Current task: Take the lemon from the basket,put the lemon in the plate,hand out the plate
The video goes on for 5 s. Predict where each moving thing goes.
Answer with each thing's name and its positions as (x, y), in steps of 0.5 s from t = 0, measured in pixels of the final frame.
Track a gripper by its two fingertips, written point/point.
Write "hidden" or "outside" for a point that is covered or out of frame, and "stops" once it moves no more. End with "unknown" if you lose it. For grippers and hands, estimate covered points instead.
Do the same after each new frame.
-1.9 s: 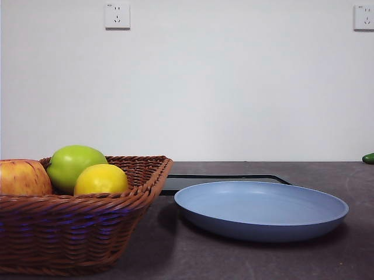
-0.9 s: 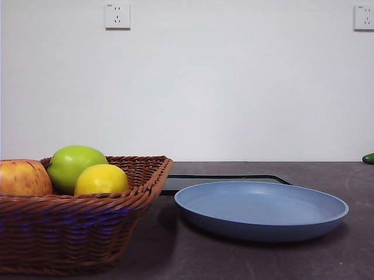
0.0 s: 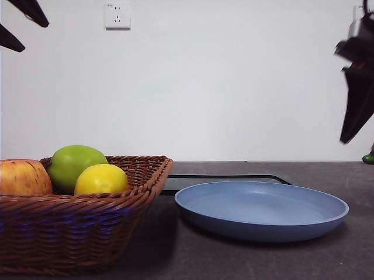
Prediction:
yellow lemon: (102, 185) (102, 185) (102, 185) (102, 185) (102, 185) (101, 185) (159, 129) (225, 75) (230, 122) (220, 133) (204, 163)
blue plate: (261, 211) (261, 211) (266, 204) (282, 155) (286, 145) (286, 145) (277, 145) (264, 144) (242, 141) (236, 144) (225, 169)
left gripper: (23, 50)/(47, 25) (25, 48)/(49, 22) (26, 49)/(51, 20) (63, 97)/(107, 66) (71, 165)/(129, 149) (74, 196)/(130, 190) (136, 144)/(188, 132) (203, 91)/(255, 70) (205, 103)/(255, 86) (192, 20)/(231, 0) outside
right gripper: (343, 142)/(371, 155) (325, 194)/(351, 202) (327, 193)/(339, 195) (343, 145)/(351, 146) (349, 135)/(356, 137) (349, 136)/(356, 138) (341, 135)/(347, 136) (328, 132)/(333, 134) (307, 129)/(312, 130) (295, 137)/(299, 138) (270, 163)/(275, 163)

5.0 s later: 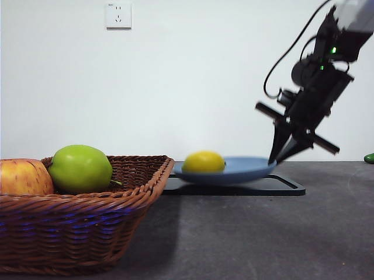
left gripper: outside outside (133, 43)/(135, 40) (93, 51)/(96, 48) (47, 61)/(50, 56) (43, 62)/(46, 55) outside outside outside outside outside
right gripper: (269, 164)/(274, 164) (269, 168)/(289, 178) (316, 86)/(320, 87) (310, 15)/(313, 17) (310, 67)/(313, 71) (310, 76)/(313, 81) (310, 75)/(313, 81) (310, 75)/(313, 80) (332, 59)/(335, 64) (363, 36)/(365, 41) outside

